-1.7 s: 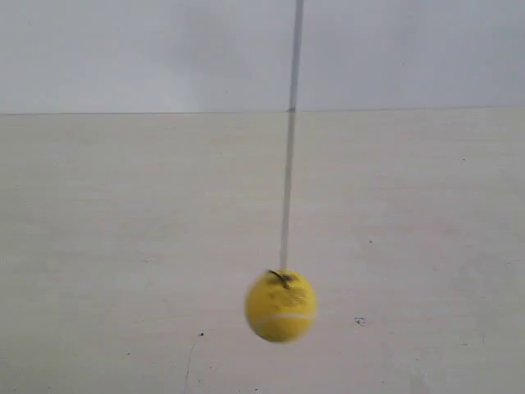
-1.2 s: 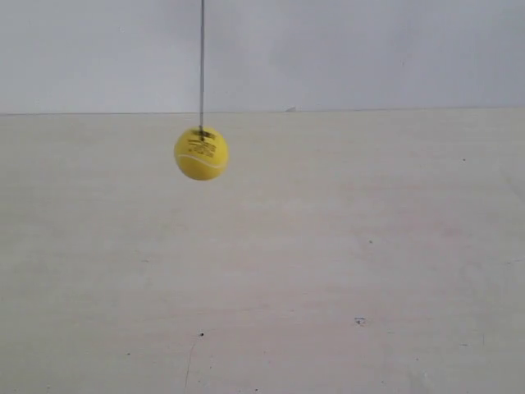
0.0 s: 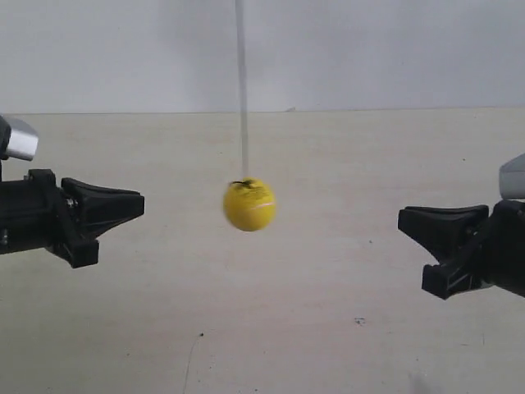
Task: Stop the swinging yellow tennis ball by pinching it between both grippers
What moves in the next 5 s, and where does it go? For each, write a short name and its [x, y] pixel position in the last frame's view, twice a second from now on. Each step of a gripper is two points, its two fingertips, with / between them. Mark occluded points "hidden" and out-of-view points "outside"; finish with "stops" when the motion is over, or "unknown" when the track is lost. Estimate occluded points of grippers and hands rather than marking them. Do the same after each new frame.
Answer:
yellow tennis ball: [249, 204] [269, 219] [288, 234] [285, 249] [289, 262] [298, 266] [282, 256] [284, 265] [289, 270] stops
robot's left gripper: [145, 204]/[147, 206] [194, 222]/[195, 224] [216, 246]/[217, 248] [221, 247]/[222, 250] [229, 244]/[230, 247] [247, 256]/[247, 260] [247, 252]/[248, 256] [251, 257]/[251, 261] [267, 274]/[268, 278] stops
robot's right gripper: [399, 217]/[399, 217] [349, 232]/[349, 232] [342, 235]/[342, 235] [337, 236]/[337, 236] [332, 235]/[332, 235] [330, 239]/[330, 239] [329, 245]/[329, 245] [324, 250]/[324, 250] [321, 253]/[321, 253] stops

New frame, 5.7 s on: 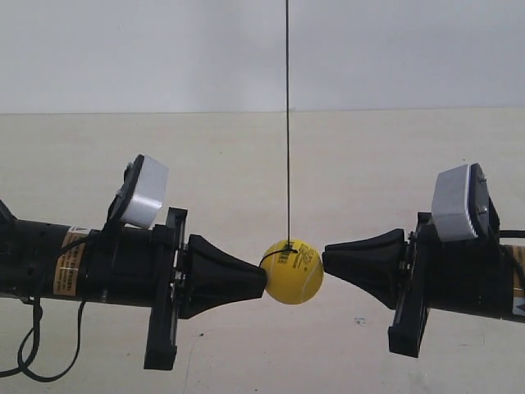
yellow tennis ball: [292, 272] [282, 270] [283, 270] [284, 266] [288, 260] [295, 258] [302, 265] [299, 266] [296, 265] [305, 270] [307, 263]
robot's left gripper: [266, 280]/[267, 284] [255, 265]/[255, 269] [254, 265]/[254, 269] [242, 257]/[243, 261] [180, 203]/[183, 206] [17, 88]/[22, 91] outside outside stops
robot's right gripper: [322, 258]/[322, 258] [325, 255]/[325, 255] [326, 258]/[326, 258] [325, 257]/[325, 257] [336, 211]/[336, 211] [441, 113]/[441, 113] outside outside outside outside outside

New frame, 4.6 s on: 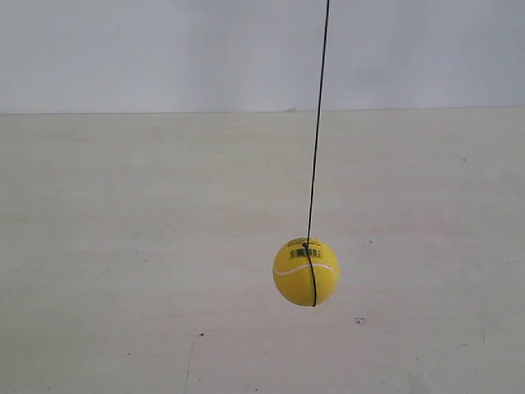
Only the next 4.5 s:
yellow tennis ball: [306, 272] [307, 261] [310, 268] [304, 304] [297, 282] [304, 269] [308, 282] [294, 305] [298, 294] [308, 292]

